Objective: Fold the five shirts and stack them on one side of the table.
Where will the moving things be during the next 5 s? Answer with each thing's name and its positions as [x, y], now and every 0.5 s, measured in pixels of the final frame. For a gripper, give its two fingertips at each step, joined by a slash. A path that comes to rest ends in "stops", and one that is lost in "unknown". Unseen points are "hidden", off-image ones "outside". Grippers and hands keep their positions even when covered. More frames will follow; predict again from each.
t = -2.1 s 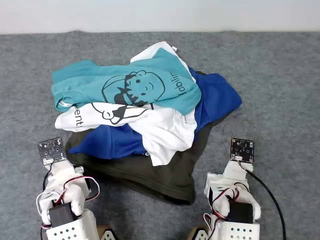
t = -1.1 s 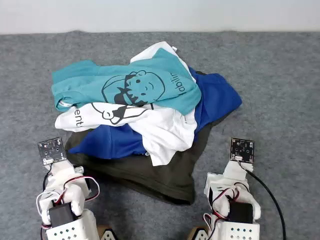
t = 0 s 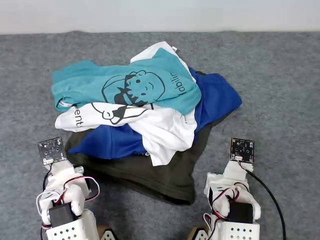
teal printed T-shirt: [128, 84] [128, 84] [128, 84] [128, 84] [128, 84] [128, 84] [128, 84] [128, 84] [127, 85] [120, 84] [59, 96]
white printed T-shirt: [142, 111] [142, 111] [142, 111] [142, 111] [142, 111] [142, 111] [142, 111] [142, 111] [141, 112] [119, 106] [52, 119]
royal blue T-shirt: [160, 118] [160, 118] [160, 118] [160, 118] [160, 118] [160, 118] [160, 118] [160, 118] [160, 116] [136, 117] [70, 137]
dark olive T-shirt: [153, 145] [153, 145] [153, 145] [153, 145] [153, 145] [153, 145] [153, 145] [153, 145] [153, 145] [131, 135] [83, 147]
red T-shirt: hidden hidden hidden hidden hidden hidden hidden hidden hidden [82, 145] [25, 156]
left gripper: [69, 173]/[74, 172] [70, 171]/[75, 170] [76, 162]/[82, 161] [76, 128]/[90, 131] [75, 102]/[94, 104] [91, 100]/[109, 109] [104, 114]/[120, 135] [113, 125]/[126, 144] [117, 136]/[121, 140] [78, 104]/[82, 109] [29, 104]/[32, 108]

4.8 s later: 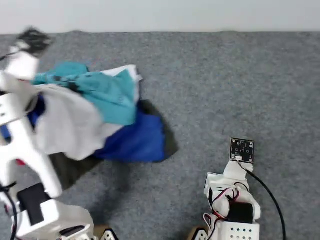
teal printed T-shirt: [85, 91] [21, 105] [22, 109] [22, 107] [22, 105] [22, 104] [22, 104] [22, 103] [23, 100] [26, 94] [28, 88]
white printed T-shirt: [75, 113] [18, 127] [17, 135] [24, 127] [29, 124] [31, 129] [34, 134] [35, 136] [55, 125] [104, 102] [153, 80]
royal blue T-shirt: [93, 133] [37, 145] [38, 145] [35, 145] stops
dark olive T-shirt: [98, 141] [60, 156] stops
left gripper: [29, 104]/[32, 108] outside outside outside outside outside outside [17, 127]/[25, 136] [34, 104]/[38, 107] [80, 57]/[86, 58] [127, 10]/[133, 10]

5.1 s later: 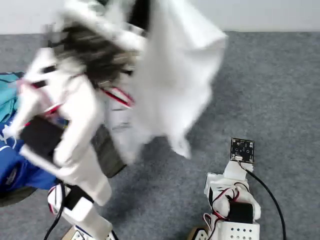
white printed T-shirt: [162, 75] [177, 125] [177, 135] [179, 136] [183, 136] [179, 136] [173, 135] [169, 135] [166, 134] [163, 134] [150, 132]
left gripper: [136, 1]/[143, 0] [131, 89]/[136, 91] [117, 108]/[122, 111] [122, 116]/[130, 123] [132, 124]/[145, 138] [158, 137]/[168, 152] [188, 151]/[193, 166] [201, 156]/[203, 169] [190, 148]/[192, 158] [179, 141]/[181, 146] [119, 144]/[122, 148]
right gripper: [225, 174]/[230, 175] [225, 174]/[230, 175] [225, 174]/[230, 175] [230, 171]/[235, 172] [235, 167]/[240, 169] [261, 173]/[266, 175] [292, 180]/[296, 184] [311, 185]/[314, 189] [311, 185]/[314, 189] [311, 185]/[314, 189] [295, 171]/[298, 174]

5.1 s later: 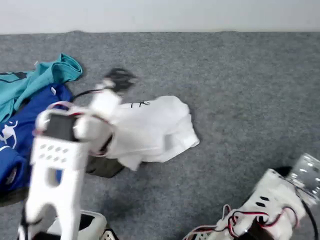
white printed T-shirt: [147, 131] [105, 141] [98, 151] [98, 151] [98, 149] [100, 141] [102, 143] stops
left gripper: [105, 145]/[107, 149] [34, 151]/[38, 154] [22, 160]/[26, 162] [23, 160]/[26, 163] [23, 160]/[27, 163] stops
right gripper: [290, 167]/[294, 170] [233, 150]/[238, 151] [197, 149]/[206, 145] [164, 150]/[171, 145] [137, 143]/[142, 137] [133, 106]/[137, 103] [145, 106]/[152, 101] [163, 107]/[174, 99] [166, 119]/[178, 109] [160, 152]/[162, 136] [158, 148]/[160, 136]

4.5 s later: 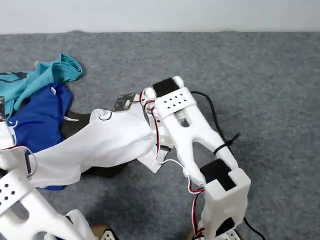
white printed T-shirt: [103, 145] [102, 145] [102, 144] [102, 141] [103, 136] [104, 141] [107, 145] [107, 146] [107, 146] [125, 125] [143, 104]
left gripper: [25, 161]/[29, 164] [25, 161]/[29, 164] [25, 161]/[29, 164] [24, 160]/[28, 163] [20, 150]/[24, 152] [21, 142]/[25, 143] [28, 149]/[32, 150] [32, 151]/[36, 153] [32, 151]/[36, 153] [36, 119]/[40, 122] [39, 87]/[43, 91]
right gripper: [160, 152]/[162, 136] [158, 148]/[160, 136] [155, 144]/[158, 136] [155, 133]/[157, 129] [160, 118]/[163, 114] [161, 128]/[164, 122] [162, 133]/[166, 122] [150, 142]/[154, 134] [150, 139]/[153, 134] [196, 95]/[196, 94] [241, 52]/[239, 54]

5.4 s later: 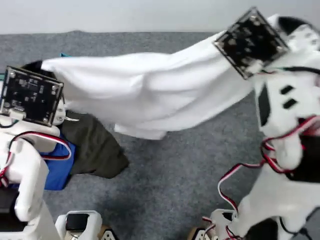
white printed T-shirt: [158, 88] [158, 108] [158, 128] [163, 142] [170, 154] [175, 163] stops
left gripper: [42, 61]/[46, 67] [23, 78]/[26, 83] [4, 96]/[5, 99] [36, 104]/[41, 107] [81, 109]/[90, 114] [121, 115]/[134, 122] [143, 123]/[156, 138] [147, 127]/[158, 144] [143, 131]/[152, 147] [147, 136]/[153, 145] [149, 135]/[153, 139]
right gripper: [278, 17]/[274, 22] [297, 51]/[294, 52] [316, 84]/[314, 82] [295, 97]/[294, 95] [263, 105]/[265, 102] [238, 112]/[242, 109] [240, 115]/[244, 112] stops

